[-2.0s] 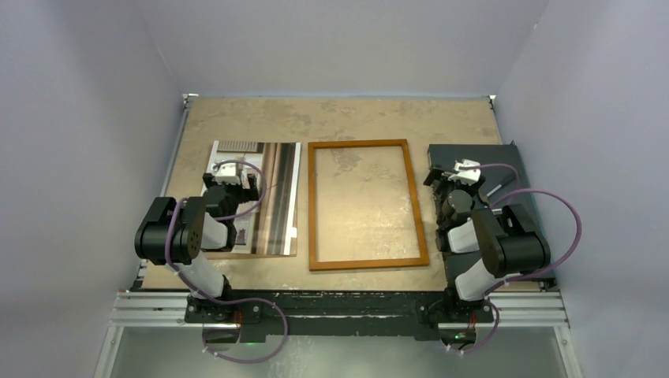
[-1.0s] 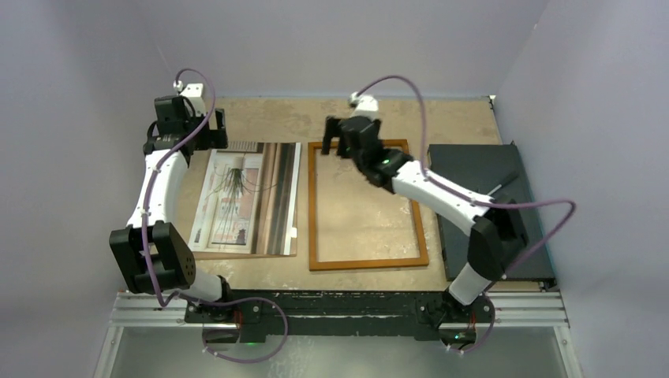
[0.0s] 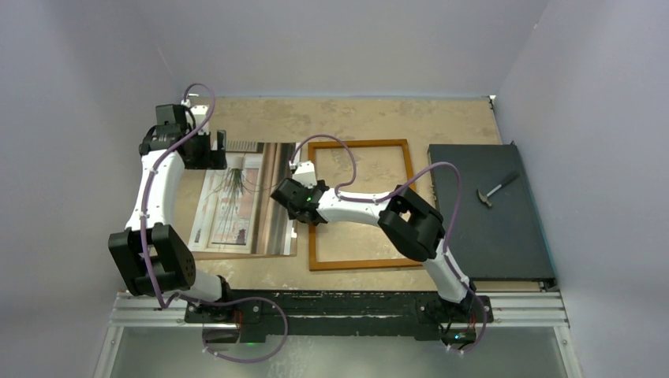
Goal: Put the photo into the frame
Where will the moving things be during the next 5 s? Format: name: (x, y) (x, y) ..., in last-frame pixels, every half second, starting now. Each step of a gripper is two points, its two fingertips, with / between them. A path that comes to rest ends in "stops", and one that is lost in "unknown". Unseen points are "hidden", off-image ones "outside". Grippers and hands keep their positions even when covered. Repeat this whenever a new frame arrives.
wooden picture frame: (366, 203) (361, 201) (332, 181) (307, 164) (283, 147) (266, 138) (281, 146) (302, 158) (325, 169) (339, 175) (350, 181)
robot's left gripper: (195, 164)/(225, 165) (198, 162)/(227, 163) (203, 165)/(231, 166) (217, 170)/(243, 169) (256, 175)/(278, 171) (274, 173)/(293, 168) (274, 175)/(280, 174) (266, 175)/(271, 174) (288, 185)/(294, 185) (293, 181)/(307, 184) (281, 180)/(294, 185)
robot's right gripper: (300, 208)/(320, 204) (306, 207)/(311, 206) (280, 181)/(286, 180) (256, 151)/(261, 152) (257, 126)/(260, 129) (252, 110)/(254, 113) (285, 115)/(287, 124) (312, 131)/(321, 139) (360, 145)/(364, 148) (387, 159)/(391, 161) (383, 157)/(387, 159)

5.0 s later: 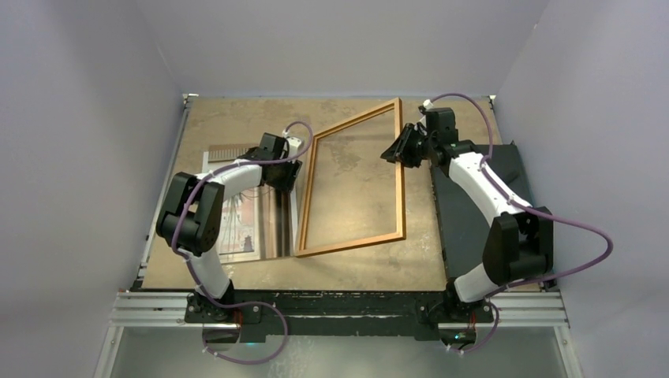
wooden picture frame: (351, 182) (353, 188) (355, 195) stops
robot's left gripper: (279, 182)/(292, 187) (270, 177)/(281, 183) (278, 178)/(291, 186) (285, 185)/(295, 192) (291, 188)/(298, 192) (289, 169)/(299, 174) (188, 144)/(213, 147) (178, 201)/(201, 201) (190, 212)/(202, 213) (174, 201)/(192, 202) (177, 208)/(188, 208)
robot's right gripper: (383, 157)/(387, 159) (393, 159)/(399, 162) (395, 186)/(403, 189) (395, 182)/(408, 186) (399, 171)/(409, 174) (394, 156)/(407, 161) (300, 160)/(325, 159) (268, 205)/(291, 200) (263, 206)/(283, 203) (266, 201)/(287, 199) (274, 182)/(296, 183)

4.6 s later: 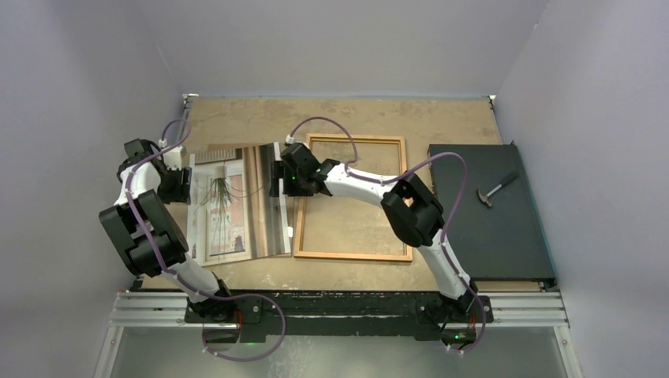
robot's left gripper: (171, 201)/(189, 202) (176, 206)/(185, 206) (169, 201)/(177, 200) (179, 197)/(185, 197) (183, 196)/(187, 197) (184, 196)/(188, 196) stops
robot's right gripper: (272, 194)/(293, 193) (273, 180)/(296, 181) (275, 178)/(300, 180) (267, 182)/(290, 187) (264, 187)/(285, 194) (260, 183)/(280, 190) (248, 178)/(263, 185) (246, 183)/(259, 191) (255, 176)/(263, 183) (260, 175)/(264, 179) (268, 172)/(270, 174)

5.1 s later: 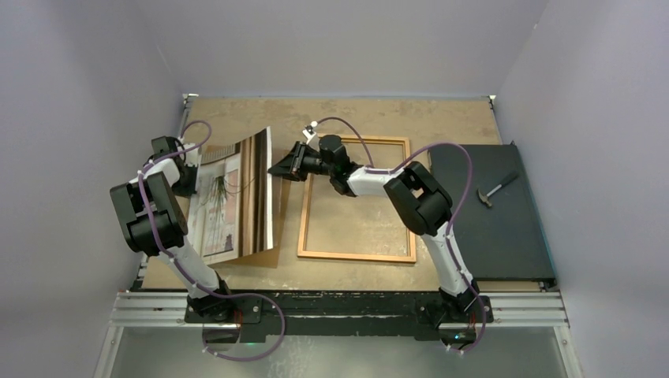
wooden picture frame: (358, 196) (358, 196) (358, 196) (358, 196) (358, 196) (358, 196) (357, 197) (351, 199) (341, 202) stops
clear glazing sheet: (239, 198) (250, 193) (269, 184) (299, 175) (321, 178) (344, 180) (358, 183) (349, 186) (341, 185) (337, 184) (333, 183)
robot's left gripper: (189, 196)/(190, 196) (188, 193)/(189, 193) (187, 192)/(188, 192) (183, 185)/(192, 186) (231, 167)/(243, 173) (292, 177)/(306, 186) (304, 194)/(310, 198) (293, 193)/(299, 196) (286, 194)/(291, 196) (287, 196)/(297, 198) (264, 178)/(272, 177)
robot's right gripper: (269, 171)/(270, 173) (279, 161)/(279, 162) (307, 142)/(307, 142) (338, 120)/(338, 120) (366, 104)/(366, 104) (399, 124)/(399, 124) (401, 142)/(401, 142) (389, 150)/(389, 150) (382, 148)/(382, 148) (374, 148)/(374, 148) (363, 141)/(363, 141)

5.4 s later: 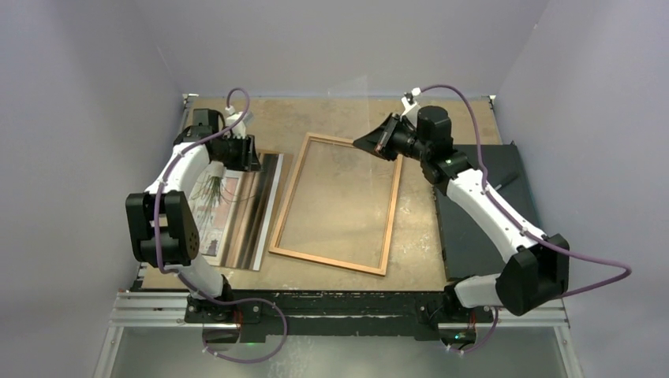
clear glazing sheet: (330, 183) (333, 194) (338, 199) (341, 200) (341, 200) (341, 198) (341, 196) stops
robot's left gripper: (253, 168)/(262, 169) (248, 182)/(257, 184) (268, 189)/(275, 192) (266, 193)/(282, 199) (269, 195)/(281, 199) (273, 200)/(280, 202) (272, 200)/(287, 205) (272, 201)/(283, 204) stops
robot's right gripper: (355, 142)/(355, 142) (357, 173)/(357, 173) (371, 188)/(371, 188) (373, 185)/(373, 185) (376, 183)/(376, 183) (375, 182)/(375, 182) (374, 177)/(374, 177) (373, 175)/(373, 175) (371, 171)/(371, 171) stops

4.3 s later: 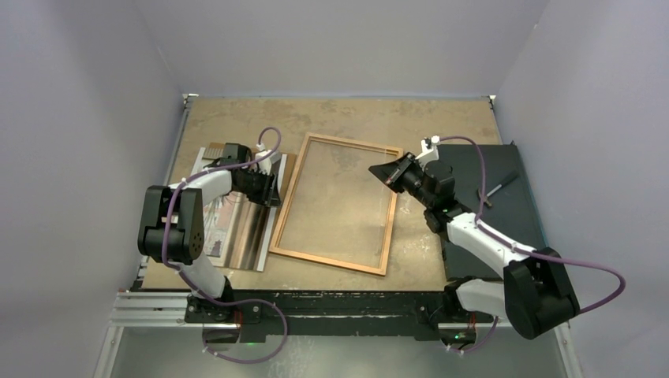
robot's left gripper: (275, 202)/(282, 204) (275, 202)/(280, 204) (277, 199)/(284, 202) (285, 209)/(288, 210) (290, 211)/(292, 213) (288, 208)/(290, 210) (285, 205)/(291, 209) (286, 210)/(289, 212) stops
robot's right gripper: (371, 167)/(371, 167) (372, 166)/(372, 166) (377, 166)/(377, 166) (383, 167)/(383, 167) (381, 158)/(381, 158) (379, 147)/(379, 147) (374, 156)/(374, 156) (371, 161)/(371, 161) stops

